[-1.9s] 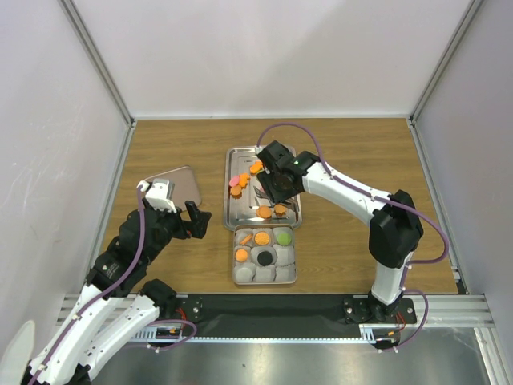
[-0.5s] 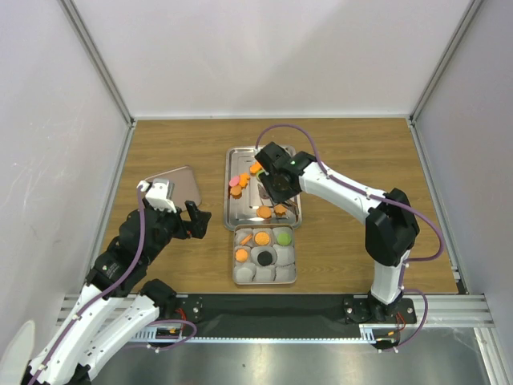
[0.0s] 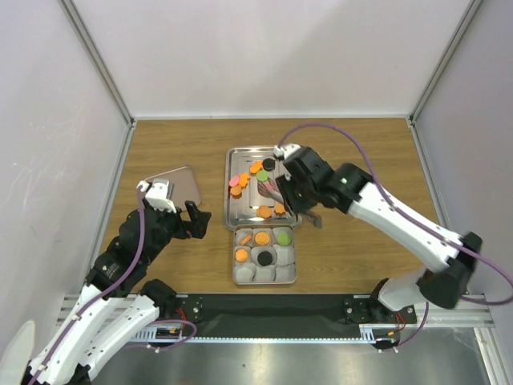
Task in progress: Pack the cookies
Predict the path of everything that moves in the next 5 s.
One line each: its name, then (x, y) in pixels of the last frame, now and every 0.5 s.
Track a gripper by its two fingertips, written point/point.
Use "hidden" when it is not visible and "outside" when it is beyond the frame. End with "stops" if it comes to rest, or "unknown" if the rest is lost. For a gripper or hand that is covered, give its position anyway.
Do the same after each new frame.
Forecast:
metal tongs: (290, 204) (308, 257) (309, 263) (309, 264) (307, 261) (298, 244) (261, 200) (252, 197) stops
pink round cookie: (269, 186) (280, 244) (284, 249) (284, 252) (283, 259) stops
robot's right gripper: (287, 208)/(296, 203) (305, 261)/(313, 255) (306, 267)/(315, 261) (305, 268)/(315, 260) (304, 268)/(316, 260) (292, 244)/(303, 237) (256, 208)/(268, 200) (248, 205)/(260, 198) stops

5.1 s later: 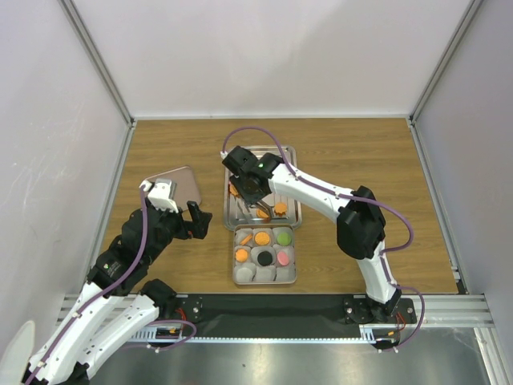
metal tongs: (251, 197) (256, 194) (270, 201) (289, 237) (288, 262) (284, 266) (283, 260) (283, 233) (284, 197) (289, 199) (293, 205)
orange round cookie: (235, 189) (236, 185) (243, 189) (251, 228) (248, 260) (247, 270) (248, 273) stops
robot's right gripper: (251, 202)/(257, 198) (253, 198)/(259, 194) (266, 200)/(271, 197) (294, 244)/(298, 240) (286, 268)/(290, 263) (282, 274)/(286, 270) (278, 275)/(285, 268) (280, 238)/(289, 232) (280, 197)/(291, 193) (287, 201)/(300, 195) (291, 209)/(304, 204)

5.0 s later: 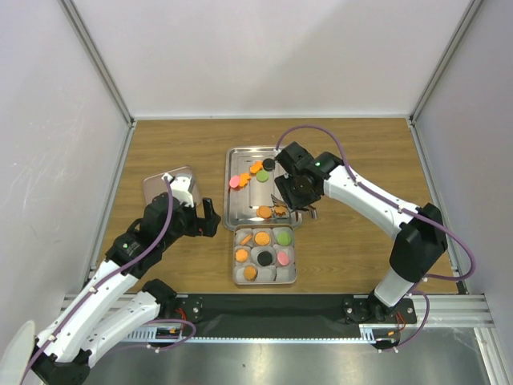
metal tongs: (293, 205) (293, 209) (293, 211) (294, 212) (297, 211) (298, 203) (296, 201) (292, 201) (289, 203) (292, 198) (298, 231)
orange flower-shaped cookie: (280, 209) (280, 210) (279, 210) (279, 209) (278, 209) (278, 200) (279, 199) (279, 199) (278, 200) (279, 191) (273, 221)
robot's right gripper: (291, 210)/(304, 204) (291, 214)/(304, 208) (292, 215)/(304, 210) (293, 217)/(303, 212) (295, 214)/(302, 211) (298, 206)/(302, 204) (293, 204)/(304, 199) (289, 204)/(304, 198) (288, 206)/(298, 201) (291, 201)/(299, 197) (296, 234)/(304, 229)

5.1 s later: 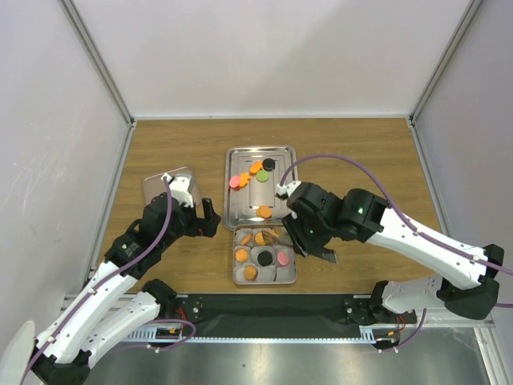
metal tongs: (299, 245) (299, 264) (296, 272) (296, 274) (295, 274) (295, 274) (294, 264) (281, 204) (274, 185) (273, 181) (274, 181)
orange flower-shaped cookie: (270, 236) (270, 257) (269, 269) (268, 272) (268, 272) (267, 273) stops
robot's right gripper: (297, 249)/(305, 243) (297, 271)/(305, 265) (293, 279)/(301, 272) (291, 280)/(299, 273) (290, 280)/(299, 273) (290, 281)/(300, 272) (290, 275)/(299, 267) (277, 207)/(289, 202) (269, 188)/(283, 182) stops

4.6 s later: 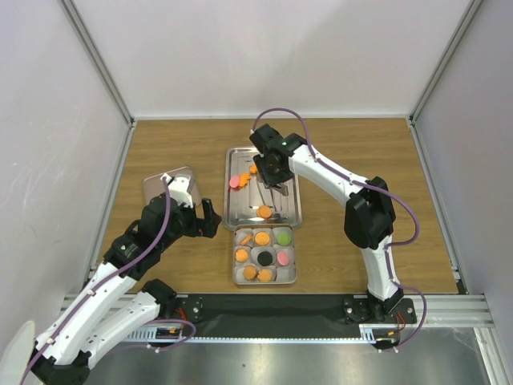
metal tongs: (273, 181) (274, 181) (288, 188) (299, 230) (306, 263) (312, 271) stops
green round cookie: hidden hidden (271, 176) (273, 219) (279, 258) (285, 268) stops
robot's right gripper: (270, 186)/(280, 182) (273, 186)/(282, 182) (285, 189)/(294, 185) (299, 238)/(308, 233) (304, 268)/(312, 262) (309, 276)/(317, 270) stops

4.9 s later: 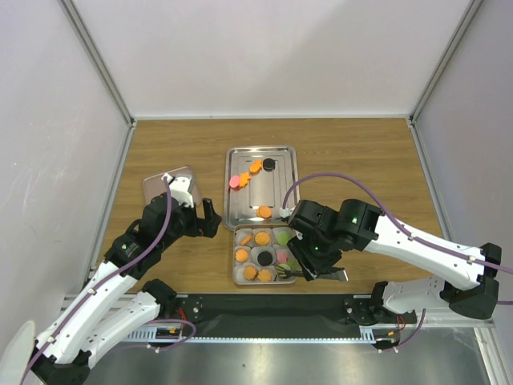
metal tongs: (311, 271) (311, 271) (311, 271) (312, 263) (329, 206) (343, 189) (339, 195) stops
robot's left gripper: (193, 213)/(220, 217) (193, 213)/(220, 217) (193, 213)/(220, 217) (193, 213)/(220, 217) (193, 213)/(220, 217) (193, 213)/(220, 217) (194, 214)/(221, 218) (169, 209)/(197, 201) (134, 208)/(154, 192) (133, 211)/(147, 200) (136, 201)/(145, 194)
robot's right gripper: (307, 278)/(318, 270) (307, 278)/(318, 270) (307, 278)/(318, 269) (306, 271)/(316, 263) (322, 207)/(334, 206) (337, 183)/(352, 186) (329, 186)/(351, 191) (331, 171)/(355, 179) (322, 173)/(344, 178) stops

